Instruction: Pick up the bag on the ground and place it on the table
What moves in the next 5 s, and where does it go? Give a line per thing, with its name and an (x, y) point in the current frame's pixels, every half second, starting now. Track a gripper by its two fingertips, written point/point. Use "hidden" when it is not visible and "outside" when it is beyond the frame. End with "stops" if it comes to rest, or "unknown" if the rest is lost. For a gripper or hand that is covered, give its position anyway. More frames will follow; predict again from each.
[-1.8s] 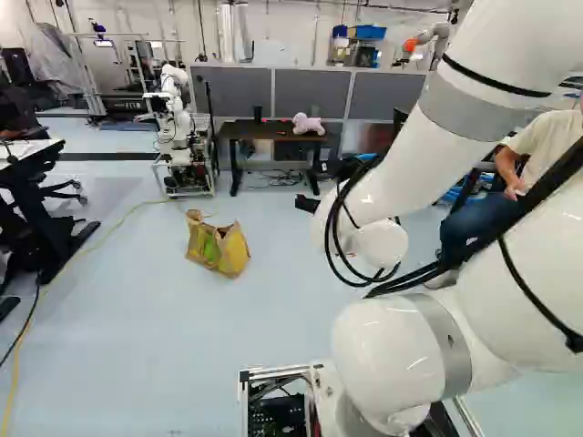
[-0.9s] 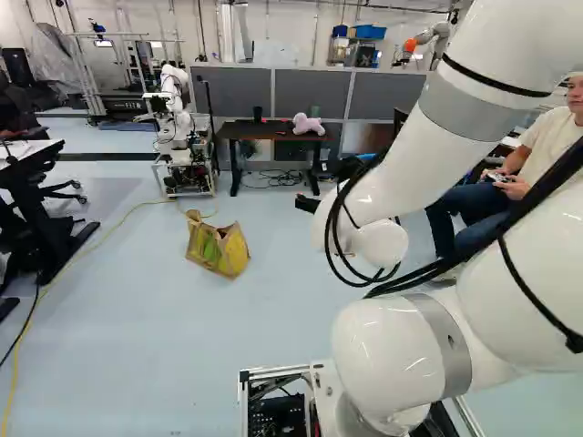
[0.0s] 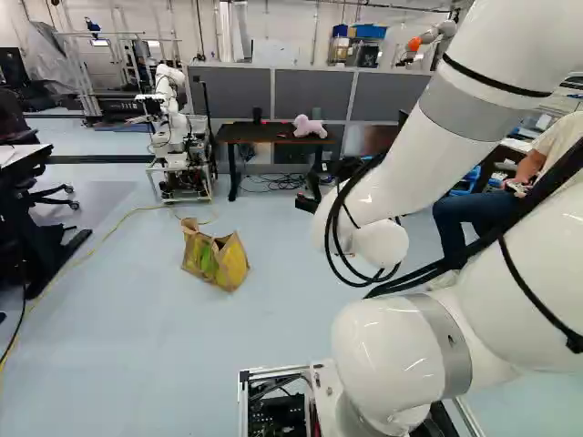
yellow and green burlap tote bag: (215, 257) (223, 264) (238, 269) (255, 278) (270, 289) (283, 302) (285, 312) stops
right gripper: (333, 224)/(346, 220) (333, 224)/(346, 220) (333, 224)/(346, 220) (333, 224)/(346, 220) (333, 224)/(346, 220) (333, 224)/(346, 220) (330, 221)/(344, 218) (321, 213)/(338, 210) (308, 203)/(326, 202) (296, 200)/(316, 200) (283, 206)/(305, 208)
left gripper: (126, 123)/(147, 126) (138, 124)/(159, 127) (164, 124)/(185, 128) (186, 126)/(209, 131) (207, 129)/(231, 135) (225, 132)/(249, 139) stops

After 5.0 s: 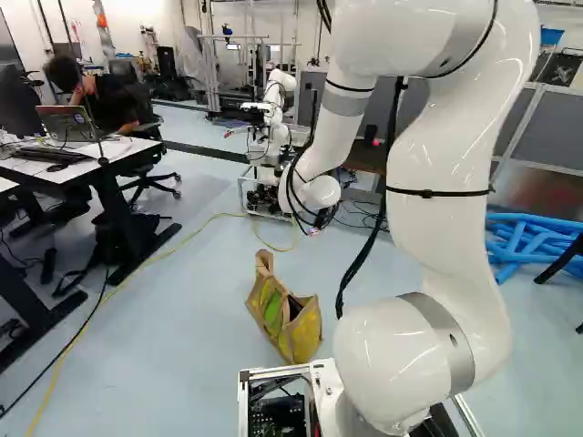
right gripper: (283, 206)/(305, 208) (267, 218)/(293, 219) (256, 230)/(283, 230) (252, 240)/(279, 240) (253, 251)/(280, 250) (257, 262)/(282, 258) (261, 272)/(285, 266) (262, 278)/(288, 273) (265, 286)/(289, 280) (266, 291)/(289, 285) (267, 296)/(289, 290)

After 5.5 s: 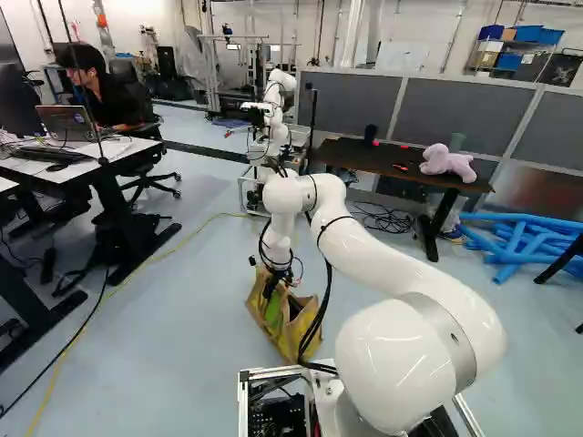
yellow and green burlap tote bag: (285, 313) (284, 314) (283, 314) (282, 313) (282, 311) (283, 310) (285, 309) (287, 309) (293, 308) (296, 306) (298, 301)
right gripper: (268, 300)/(289, 294) (275, 298)/(281, 296) (277, 296)/(280, 295) (277, 293)/(280, 292) (277, 289)/(280, 288) (278, 288)/(281, 287) (279, 290)/(282, 289) (280, 290)/(283, 289) (287, 290)/(290, 290) (291, 286)/(294, 285) (294, 278)/(296, 277)

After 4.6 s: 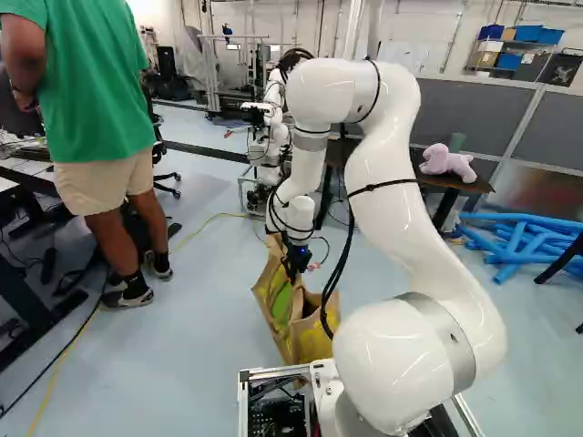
yellow and green burlap tote bag: (297, 305) (299, 300) (300, 293) (302, 287) (303, 281) (306, 274) (308, 268) (312, 262) (317, 256) (322, 250) (328, 245)
right gripper: (291, 285)/(294, 284) (294, 276)/(297, 275) (296, 267)/(299, 266) (298, 261)/(301, 260) (299, 253)/(303, 252) (300, 245)/(304, 244) (302, 238)/(305, 236) (304, 230)/(308, 229) (308, 224)/(312, 222) (312, 217)/(316, 215) (316, 211)/(321, 209)

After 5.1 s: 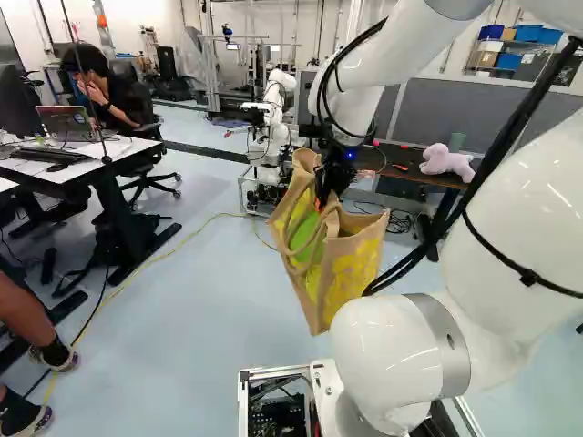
yellow and green burlap tote bag: (329, 244) (336, 237) (345, 227) (356, 217) (359, 210) (363, 203) stops
right gripper: (317, 209)/(322, 208) (323, 201)/(328, 199) (332, 192)/(336, 190) (342, 181)/(347, 179) (344, 175)/(350, 173) (347, 169)/(352, 167) stops
left gripper: (225, 136)/(250, 143) (225, 136)/(250, 143) (225, 136)/(250, 143) (225, 136)/(250, 143) (225, 136)/(250, 143) (225, 136)/(250, 143) (223, 137)/(248, 144) (212, 137)/(241, 145) (190, 141)/(222, 147) (158, 148)/(196, 151) (151, 153)/(191, 156)

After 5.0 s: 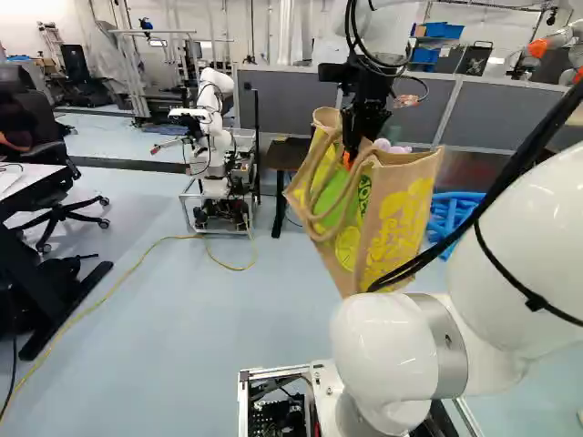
left gripper: (151, 153)/(191, 156) (140, 160)/(185, 164) (121, 170)/(173, 174) (101, 184)/(160, 189) (81, 202)/(147, 206) (56, 221)/(129, 226) (28, 242)/(107, 249) (4, 261)/(81, 274) (0, 285)/(44, 307) (0, 305)/(12, 336) (0, 316)/(2, 347)

